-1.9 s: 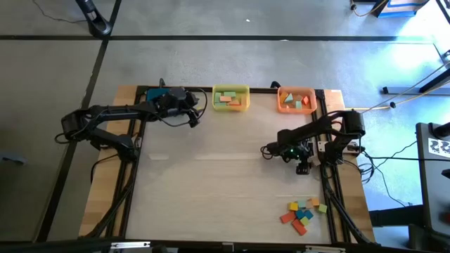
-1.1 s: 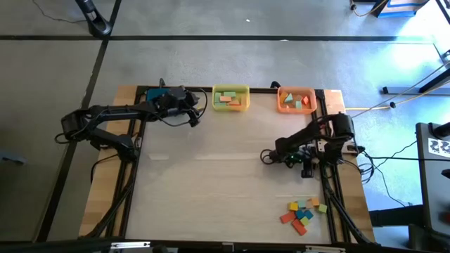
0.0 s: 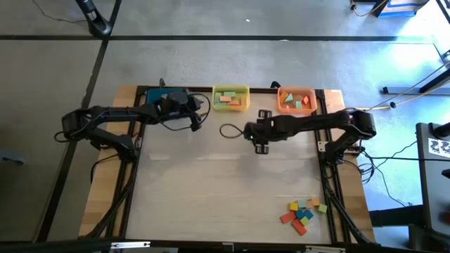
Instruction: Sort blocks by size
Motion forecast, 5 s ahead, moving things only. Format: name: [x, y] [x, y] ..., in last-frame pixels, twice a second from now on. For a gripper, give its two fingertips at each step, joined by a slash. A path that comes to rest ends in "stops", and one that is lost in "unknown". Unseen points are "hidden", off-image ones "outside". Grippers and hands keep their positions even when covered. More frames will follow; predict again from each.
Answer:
brown wooden cube: hidden [233, 129] [227, 131] [224, 131] [223, 132] [220, 125] hidden hidden hidden hidden [170, 100]
robot's left gripper: [204, 103]/[207, 113] [218, 120]/[217, 131] [224, 125]/[222, 136] [227, 127]/[224, 137] [228, 131]/[226, 137] [226, 124]/[226, 129] [190, 95]/[193, 99] [171, 96]/[175, 99] [169, 94]/[177, 99] [191, 111]/[197, 120] [196, 130]/[200, 140]
robot's right gripper: [257, 135]/[258, 128] [232, 133]/[233, 125] [225, 138]/[224, 130] [222, 137]/[221, 129] [220, 138]/[219, 130] [228, 135]/[229, 122] [257, 125]/[260, 111] [258, 129]/[261, 116] [258, 128]/[262, 115] [263, 137]/[266, 124] [270, 155]/[272, 141]

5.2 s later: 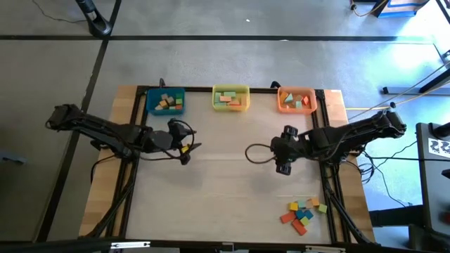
yellow cube: [293, 206] [293, 206] [293, 206] [293, 206] [293, 206] hidden hidden hidden hidden [237, 136] [232, 117]
robot's left gripper: [197, 132]/[201, 143] [201, 144]/[203, 157] [201, 140]/[203, 152] [201, 139]/[204, 150] [201, 139]/[204, 151] [201, 139]/[204, 151] [201, 139]/[203, 151] [201, 140]/[203, 152] [201, 138]/[203, 150] [190, 115]/[198, 125] [196, 117]/[201, 127]
robot's right gripper: [273, 159]/[276, 145] [290, 174]/[293, 161] [300, 194]/[303, 181] [295, 210]/[296, 197] [293, 208]/[293, 196] [287, 200]/[288, 193] [276, 188]/[277, 182] [271, 184]/[272, 177] [262, 173]/[262, 167] [235, 139]/[236, 133] [230, 121]/[231, 115]

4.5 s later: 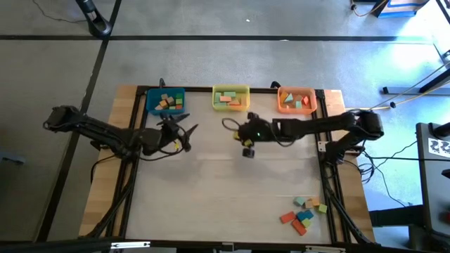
yellow cube: [237, 136] [232, 117] [225, 110] [221, 117] [218, 124] [214, 131] [214, 131] [214, 131] [214, 130] [214, 129] [193, 104]
robot's left gripper: [190, 115]/[198, 125] [196, 117]/[201, 127] [198, 108]/[201, 118] [203, 116]/[202, 124] [210, 123]/[207, 131] [215, 125]/[211, 133] [215, 125]/[211, 134] [217, 127]/[214, 136] [217, 129]/[216, 134] [216, 128]/[215, 132] [198, 100]/[201, 104]
robot's right gripper: [235, 139]/[236, 133] [230, 121]/[231, 115] [223, 113]/[224, 108] [213, 131]/[213, 124] [211, 133]/[211, 127] [211, 133]/[211, 126] [211, 130]/[211, 124] [211, 132]/[211, 126] [211, 134]/[211, 127] [215, 130]/[219, 117] [239, 134]/[243, 122]

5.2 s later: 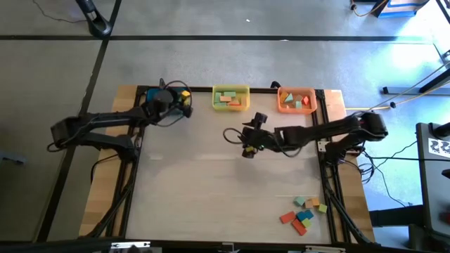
yellow cube: [185, 94] hidden hidden hidden hidden [173, 103] stops
mint green cube: [299, 201] [299, 201] [299, 201] [299, 201] [299, 201] [299, 201] hidden hidden hidden hidden [247, 143]
robot's left gripper: [185, 93]/[190, 96] [171, 94]/[176, 97] [170, 95]/[178, 99] [186, 102]/[192, 109] [194, 115]/[199, 122] [194, 118]/[199, 125] [191, 114]/[197, 121] [191, 114]/[197, 120] [192, 113]/[198, 120] [193, 110]/[199, 117] [199, 116]/[203, 126]
robot's right gripper: [238, 136]/[243, 125] [237, 139]/[241, 127] [238, 140]/[241, 129] [243, 148]/[246, 136] [278, 176]/[283, 165] [296, 197]/[303, 188] [296, 205]/[303, 195] [295, 205]/[301, 196] [297, 201]/[300, 195] [276, 173]/[277, 168] [244, 147]/[245, 142]

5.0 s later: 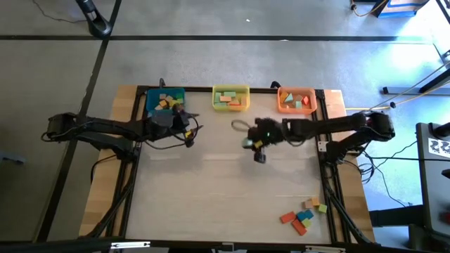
mint green cube: [247, 143] [232, 134] [222, 133] [213, 127] [204, 120] [195, 112] hidden hidden hidden [166, 108] [166, 108]
robot's left gripper: [199, 116]/[203, 126] [209, 120]/[210, 131] [221, 130]/[220, 139] [222, 134]/[222, 140] [221, 135]/[221, 140] [198, 108]/[200, 113] [174, 94]/[178, 98] [170, 93]/[177, 99] [197, 108]/[201, 117] [206, 125]/[208, 135] [207, 130]/[208, 140]
robot's right gripper: [244, 147]/[245, 142] [229, 136]/[228, 131] [218, 135]/[218, 130] [216, 139]/[215, 135] [217, 140]/[216, 133] [231, 129]/[235, 119] [232, 129]/[236, 119] [232, 129]/[236, 119] [232, 129]/[236, 118] [249, 154]/[250, 141] [276, 188]/[277, 175]

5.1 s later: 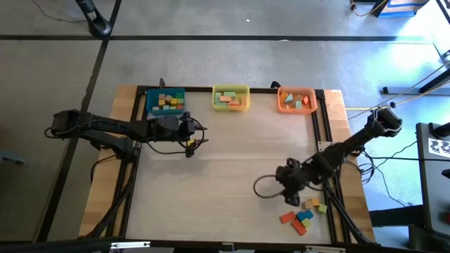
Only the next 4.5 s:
tan wooden cube: [309, 204] hidden hidden hidden hidden hidden hidden hidden [228, 139] [223, 137]
robot's right gripper: [280, 194]/[281, 181] [303, 203]/[306, 190] [310, 207]/[310, 193] [300, 198]/[300, 185] [290, 187]/[290, 173] [288, 193]/[288, 180] [284, 188]/[284, 181] [269, 168]/[269, 163] [233, 145]/[233, 139] [219, 138]/[218, 133]

